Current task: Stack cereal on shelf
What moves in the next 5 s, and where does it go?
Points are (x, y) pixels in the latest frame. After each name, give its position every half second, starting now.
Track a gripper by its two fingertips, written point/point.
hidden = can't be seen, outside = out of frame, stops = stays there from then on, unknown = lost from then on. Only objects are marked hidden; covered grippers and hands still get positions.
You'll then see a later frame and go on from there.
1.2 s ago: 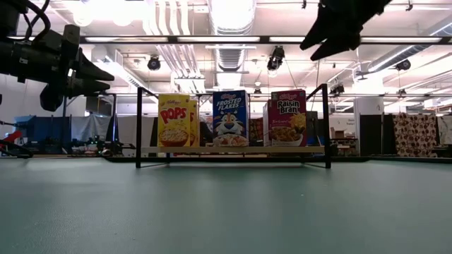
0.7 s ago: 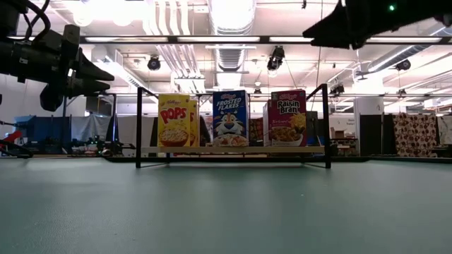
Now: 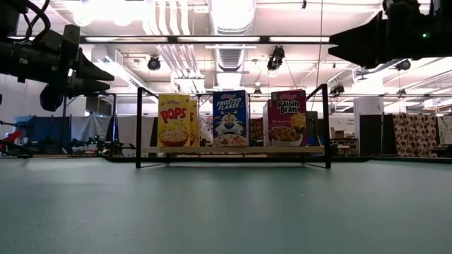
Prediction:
robot's right gripper: (330, 42)/(330, 53) (346, 43)/(342, 55) (353, 61)/(347, 81) (360, 46)/(352, 70) (360, 46)/(352, 70) (359, 47)/(352, 71) (353, 53)/(351, 75) (351, 57)/(350, 78) stops

